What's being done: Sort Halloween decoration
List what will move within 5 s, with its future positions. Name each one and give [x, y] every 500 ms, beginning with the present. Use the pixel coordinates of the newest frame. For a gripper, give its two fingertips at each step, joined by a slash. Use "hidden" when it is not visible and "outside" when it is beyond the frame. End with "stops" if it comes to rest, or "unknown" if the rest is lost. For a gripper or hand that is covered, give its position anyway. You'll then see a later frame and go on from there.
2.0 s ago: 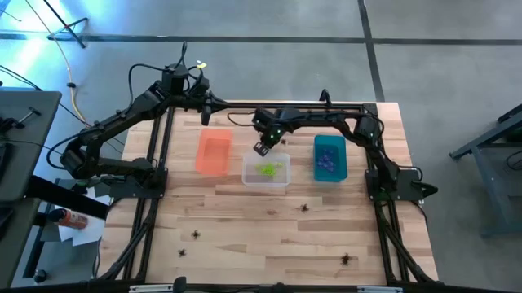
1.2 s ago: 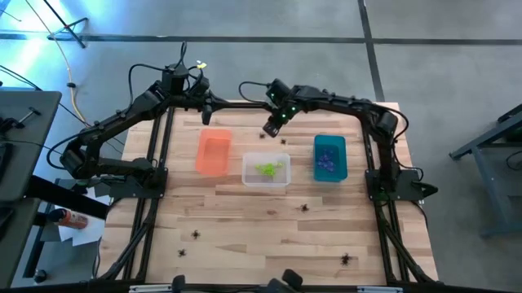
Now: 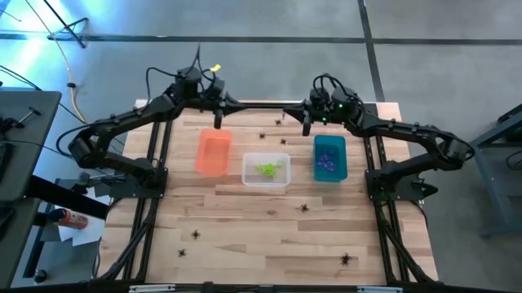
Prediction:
purple toy spider: [283, 114] [298, 131] [309, 141] [317, 147] [326, 153] stops
robot's left gripper: [246, 107]/[246, 107] [247, 109]/[247, 109] [248, 106]/[248, 106] [248, 106]/[248, 106] [248, 106]/[248, 106] [247, 109]/[247, 109] [250, 116]/[250, 116] [242, 121]/[242, 121] [235, 129]/[235, 129] [221, 155]/[221, 155] [213, 189]/[212, 191]
robot's right gripper: [283, 110]/[283, 110] [286, 119]/[286, 119] [324, 145]/[324, 145] [325, 149]/[325, 149] [324, 149]/[327, 149] [312, 135]/[320, 132] [293, 122]/[295, 115] [282, 123]/[282, 120] [282, 118]/[282, 118] [283, 120]/[283, 120] [287, 128]/[287, 128]

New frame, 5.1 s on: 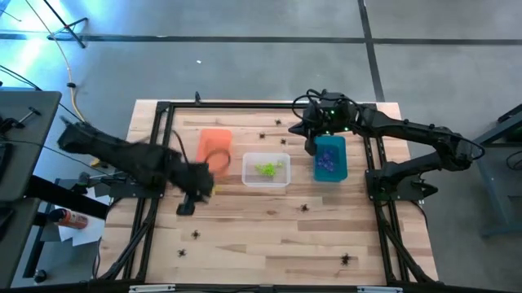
black toy spider: [196, 234] hidden hidden hidden hidden [215, 153] [215, 132] hidden hidden hidden hidden
robot's left gripper: [209, 198]/[207, 202] [198, 226]/[197, 237] [199, 227]/[198, 236] [197, 230]/[196, 238] [196, 236]/[196, 237] [216, 172]/[216, 172] [215, 129]/[215, 129] [210, 126]/[210, 126] [216, 142]/[216, 142] [215, 150]/[215, 150] [215, 151]/[217, 153]

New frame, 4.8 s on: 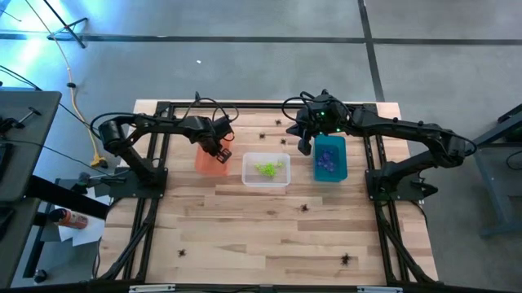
robot's left gripper: [216, 151]/[216, 152] [216, 146]/[221, 151] [217, 138]/[223, 142] [234, 140]/[235, 148] stops
robot's right gripper: [287, 131]/[287, 131] [287, 132]/[287, 132] [286, 132]/[286, 132] [291, 161]/[291, 161] [321, 214]/[321, 214] [357, 242]/[357, 242] [347, 251]/[350, 248] [347, 251]/[351, 248] [345, 253]/[350, 250] stops

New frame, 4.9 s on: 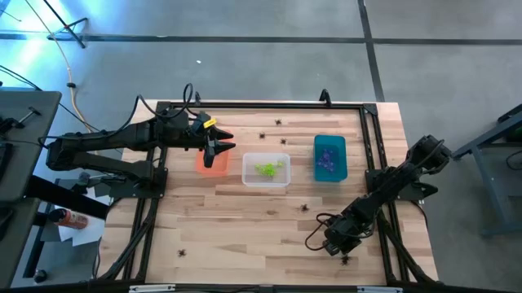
black toy spider: [346, 258] [346, 257] hidden hidden hidden hidden hidden hidden hidden hidden [263, 154]
black toy spider: [345, 261] [344, 261] hidden hidden hidden hidden hidden hidden [352, 271] stops
robot's left gripper: [233, 137]/[235, 145] [233, 137]/[235, 145] [233, 137]/[235, 145] [233, 135]/[235, 143] [232, 134]/[235, 142] [232, 134]/[235, 142] [233, 134]/[235, 142] [233, 135]/[235, 143] [234, 127]/[236, 135] [232, 123]/[235, 131] [232, 129]/[233, 139]
robot's right gripper: [344, 254]/[347, 252] [347, 253]/[350, 252] [348, 253]/[350, 252] [349, 261]/[355, 257] [348, 263]/[353, 258] [351, 269]/[355, 266] [349, 265]/[353, 262] [348, 264]/[352, 262] [355, 258]/[355, 258] [312, 202]/[312, 202] [274, 159]/[274, 159]

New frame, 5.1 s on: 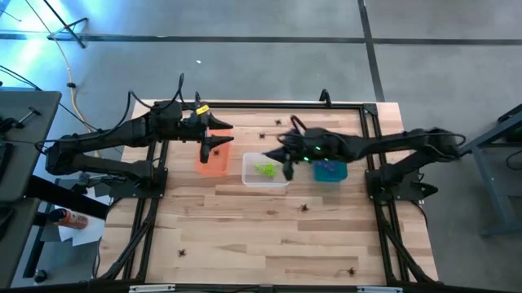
black toy spider: [263, 154] [252, 145] [248, 142] [249, 141] [249, 140] [230, 142] [214, 143] hidden hidden hidden hidden
robot's left gripper: [233, 128]/[233, 138] [245, 137]/[245, 147] [250, 137]/[250, 147] [252, 134]/[253, 144] [252, 138]/[252, 140] [241, 133]/[241, 133] [215, 160]/[215, 160] [213, 159]/[213, 159] [213, 159]/[213, 159] [215, 153]/[216, 160] [224, 147]/[227, 155]
robot's right gripper: [268, 155]/[268, 155] [253, 140]/[253, 140] [252, 141]/[252, 141] [252, 141]/[252, 141] [253, 141]/[253, 141] [259, 140]/[260, 136] [272, 135]/[279, 125] [271, 135]/[278, 125] [271, 134]/[278, 124] [270, 133]/[278, 123] [291, 152]/[297, 142]

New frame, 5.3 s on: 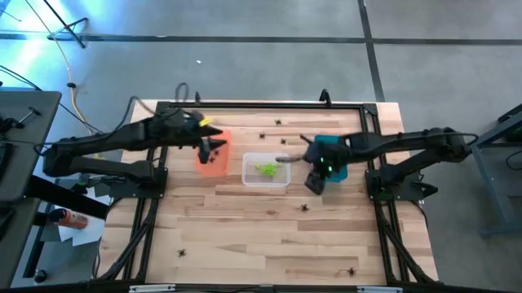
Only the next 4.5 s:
black toy spider: [304, 208] hidden hidden hidden hidden hidden [304, 195] [302, 195] [297, 196] [290, 193]
robot's left gripper: [223, 133]/[226, 142] [212, 117]/[217, 125] stops
robot's right gripper: [305, 182]/[309, 171] [310, 208]/[319, 200] [304, 215]/[313, 207] [302, 212]/[310, 204] [310, 205]/[310, 204] [314, 198]/[314, 198] [310, 198]/[310, 198] [303, 200]/[303, 200] [300, 200]/[300, 200] [292, 196]/[292, 196]

